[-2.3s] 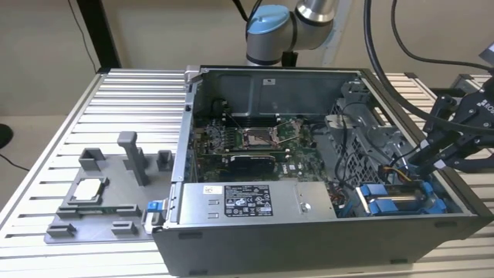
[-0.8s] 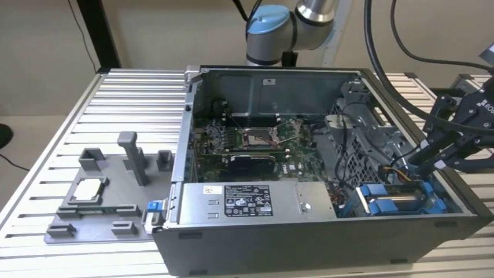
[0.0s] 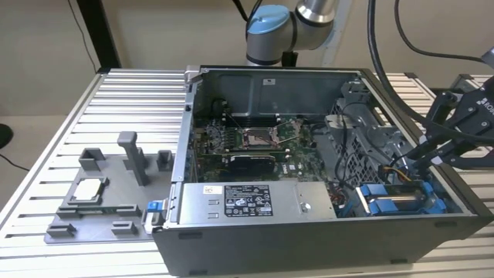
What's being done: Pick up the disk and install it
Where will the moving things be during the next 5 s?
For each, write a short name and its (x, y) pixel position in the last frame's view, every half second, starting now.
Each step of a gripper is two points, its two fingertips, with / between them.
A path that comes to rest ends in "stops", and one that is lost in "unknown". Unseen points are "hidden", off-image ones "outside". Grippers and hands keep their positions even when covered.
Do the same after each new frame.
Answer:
gripper: (410, 135)/(440, 181) (410, 130)/(437, 177) (410, 125)/(434, 173) (410, 122)/(433, 170) (411, 121)/(434, 169) (414, 124)/(439, 172) (416, 130)/(444, 179) (419, 135)/(448, 184) (420, 136)/(448, 185) (420, 136)/(444, 184) (420, 139)/(442, 186)

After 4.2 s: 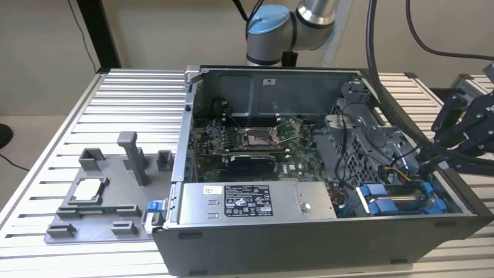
gripper: (420, 136)/(446, 184) (420, 137)/(443, 185) (420, 139)/(441, 187) (422, 136)/(444, 184) (423, 137)/(445, 185) (423, 139)/(446, 187) (422, 141)/(444, 188) (421, 141)/(443, 188) (420, 142)/(441, 189) (419, 142)/(440, 189) (422, 168)/(422, 168)

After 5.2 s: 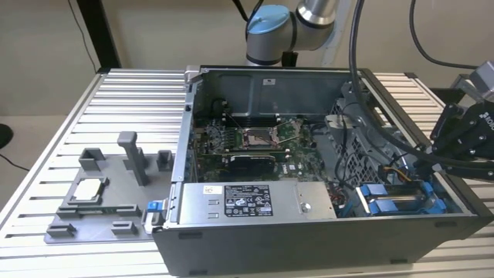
black disk data cable: (401, 157) (396, 156) (392, 155) (385, 157) (379, 158) (379, 160) (381, 163) stops
gripper: (422, 168)/(422, 168) (421, 167)/(421, 167) (416, 163)/(416, 163) (404, 163)/(404, 163) (393, 165)/(393, 165) (393, 168)/(393, 168) (399, 175)/(399, 175) stops

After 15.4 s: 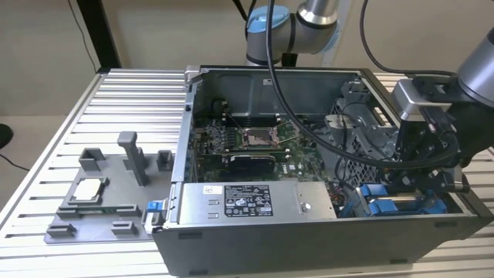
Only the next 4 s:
gripper: (398, 182)/(398, 182) (397, 183)/(397, 183) (397, 183)/(397, 183) (391, 157)/(413, 205) (394, 151)/(417, 199) (400, 142)/(425, 191) (403, 137)/(429, 187) (409, 165)/(409, 165) (410, 165)/(410, 165)

